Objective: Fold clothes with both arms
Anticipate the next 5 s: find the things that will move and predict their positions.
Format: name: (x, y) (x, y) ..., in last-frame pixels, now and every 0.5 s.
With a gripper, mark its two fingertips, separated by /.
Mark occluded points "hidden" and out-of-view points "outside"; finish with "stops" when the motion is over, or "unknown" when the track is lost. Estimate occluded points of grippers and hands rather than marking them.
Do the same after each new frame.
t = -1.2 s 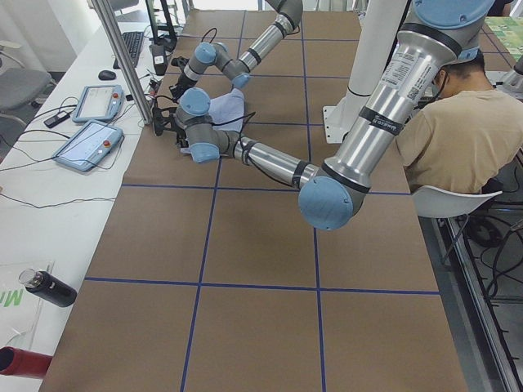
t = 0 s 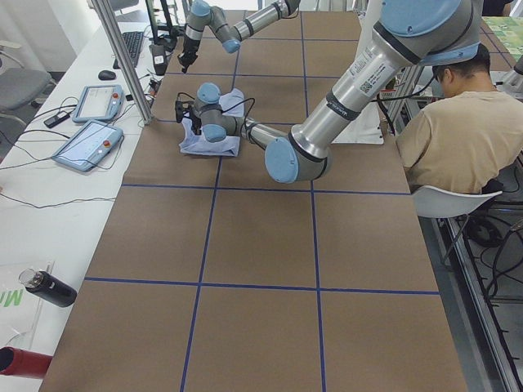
robot's left gripper: (193, 128)/(193, 128) (199, 134)/(199, 134) (187, 136)/(187, 136) (162, 145)/(162, 145) (145, 142)/(145, 142) (145, 150)/(145, 150) (149, 170)/(149, 170) (173, 201)/(173, 200) (192, 233)/(204, 217) (219, 247)/(234, 222) (218, 235)/(234, 211)
robot's right gripper: (185, 74)/(185, 74) (187, 65)/(187, 65) (189, 65)/(190, 65) (193, 68)/(193, 68) (193, 62)/(193, 62) (200, 50)/(201, 49) (213, 35)/(214, 34) (239, 26)/(240, 22) (256, 19)/(256, 14) (260, 10)/(259, 4) (260, 9)/(259, 3)

